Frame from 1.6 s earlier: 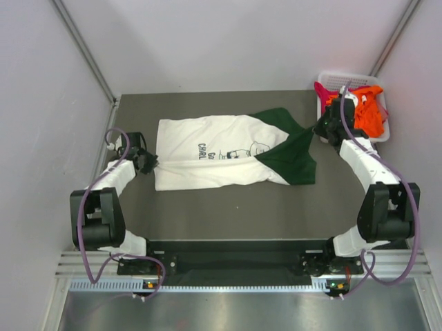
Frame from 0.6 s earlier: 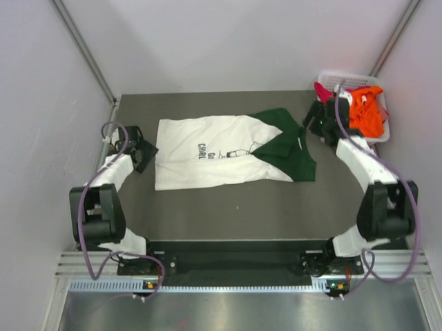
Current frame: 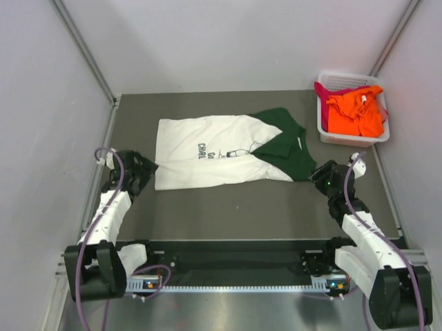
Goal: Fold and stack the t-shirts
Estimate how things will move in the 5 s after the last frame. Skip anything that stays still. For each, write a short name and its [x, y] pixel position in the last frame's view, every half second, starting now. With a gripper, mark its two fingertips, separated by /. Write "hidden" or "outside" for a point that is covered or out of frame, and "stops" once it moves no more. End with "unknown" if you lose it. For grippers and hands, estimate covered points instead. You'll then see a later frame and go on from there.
robot's left gripper: [143, 183]/[155, 166] [148, 190]/[158, 173] [148, 192]/[159, 175] [155, 202]/[164, 188] [160, 190]/[164, 181] [162, 185]/[162, 185] [161, 186]/[161, 186] [160, 187]/[160, 187] stops
robot's right gripper: [313, 171]/[322, 180] [305, 176]/[310, 183] [309, 171]/[309, 171] [315, 170]/[315, 170] [315, 169]/[315, 169] [313, 171]/[322, 181] [309, 172]/[316, 182] [311, 174]/[311, 174] [317, 174]/[317, 174] stops

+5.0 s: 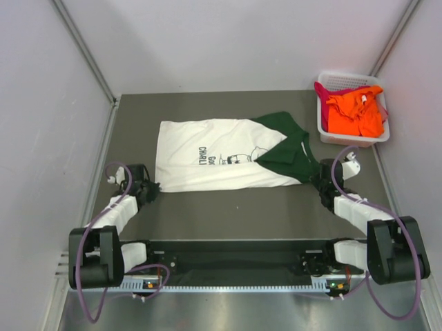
white and green printed t-shirt: [235, 153] [236, 133] [240, 125] [253, 157] [245, 148] [237, 136] [256, 163] [241, 98] [231, 100] [239, 145] [243, 158]
robot's left gripper: [159, 189]/[159, 189] [148, 147]/[148, 147] [113, 100]/[113, 100] [107, 100]/[107, 100] [117, 100]/[117, 100] [95, 105]/[95, 105] [118, 108]/[118, 108] [118, 58]/[118, 58] [148, 121]/[148, 121] [157, 176]/[157, 176] [158, 199]/[158, 199]
robot's right gripper: [317, 176]/[317, 176] [329, 132]/[329, 132] [379, 92]/[379, 92] [400, 98]/[400, 98] [360, 91]/[360, 91] [399, 107]/[399, 107] [368, 91]/[368, 92] [353, 29]/[353, 29] [320, 120]/[321, 120] [319, 175]/[319, 175] [327, 193]/[327, 193]

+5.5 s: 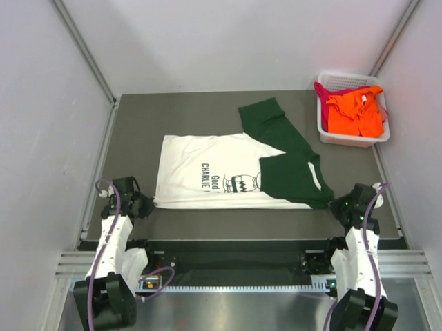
white and green printed t-shirt: [245, 165] [243, 170] stops
robot's left gripper: [154, 205]/[154, 205] [149, 213]/[152, 207] [133, 193]/[146, 172] [146, 168]/[158, 150] [149, 150]/[161, 133] [153, 147]/[165, 131] [156, 147]/[167, 134] [157, 143]/[167, 133] [160, 139]/[168, 131] [164, 140]/[172, 133] [166, 144]/[172, 138]
robot's right gripper: [331, 204]/[331, 204] [337, 202]/[341, 211] [350, 165]/[359, 175] [320, 126]/[338, 134] [300, 97]/[321, 105] [280, 98]/[298, 103] [272, 107]/[288, 111] [271, 112]/[277, 114] [274, 114]/[275, 114] stops

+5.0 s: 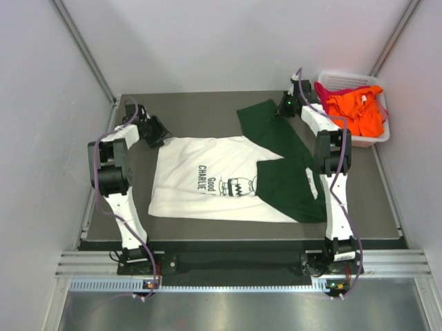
white and green printed t-shirt: [241, 173] [241, 173] [241, 174] [241, 174] [241, 174] [241, 174] [241, 175] [240, 180] [239, 184] [238, 188] [238, 190]
robot's left gripper: [165, 143]/[172, 137] [169, 143]/[169, 143] [169, 144]/[169, 144] [168, 145]/[168, 145] [163, 139]/[163, 139] [162, 138]/[162, 138] [161, 141]/[161, 141] [159, 149]/[159, 149] [155, 150]/[155, 150] [154, 157]/[154, 157] [147, 176]/[156, 169]
robot's right gripper: [274, 114]/[274, 114] [275, 115]/[275, 115] [280, 108]/[281, 108] [284, 110]/[285, 110] [286, 105]/[286, 105] [286, 107]/[286, 107] [290, 114]/[290, 114] [294, 124]/[294, 124] [301, 144]/[301, 144] [307, 162]/[307, 162] [305, 179]/[312, 181]

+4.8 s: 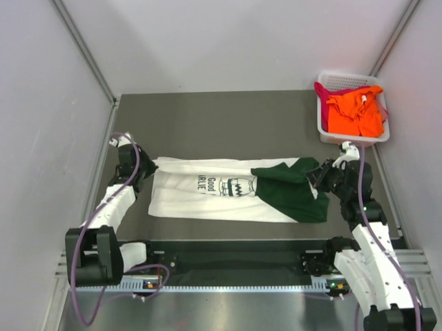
robot's left gripper: [153, 164]/[153, 164] [141, 180]/[153, 170] [172, 163]/[184, 158] [203, 161]/[217, 159] [201, 165]/[215, 165] [202, 161]/[216, 162] [201, 161]/[214, 161] [201, 159]/[214, 160] [217, 167]/[230, 168] [242, 183]/[255, 183] [240, 191]/[252, 189]
robot's right gripper: [307, 173]/[307, 173] [306, 177]/[318, 180] [289, 168]/[299, 170] [286, 173]/[297, 175] [279, 168]/[288, 169] [276, 163]/[283, 163] [279, 165]/[279, 165] [262, 189]/[264, 189] [269, 187]/[286, 188] [300, 192]/[311, 199] [307, 198]/[316, 206]

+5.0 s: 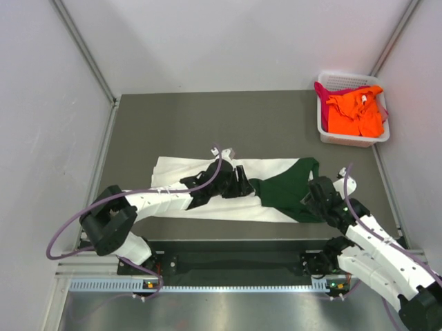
robot's left gripper: [240, 191]/[253, 189] [246, 194]/[257, 192] [252, 194]/[262, 193] [258, 201]/[265, 200] [266, 204]/[266, 204] [268, 199]/[268, 199] [262, 206]/[262, 206] [256, 210]/[256, 210] [249, 214]/[249, 214] [242, 219]/[242, 219] [227, 217]/[239, 215]
robot's right gripper: [307, 199]/[316, 207] [309, 203]/[314, 208] [310, 202]/[312, 204] [311, 201]/[311, 201] [312, 201]/[312, 201] [314, 204]/[314, 204] [310, 209]/[311, 209] [303, 218]/[304, 219] [295, 222]/[296, 223] [296, 197]/[309, 208] [299, 205]/[311, 213]

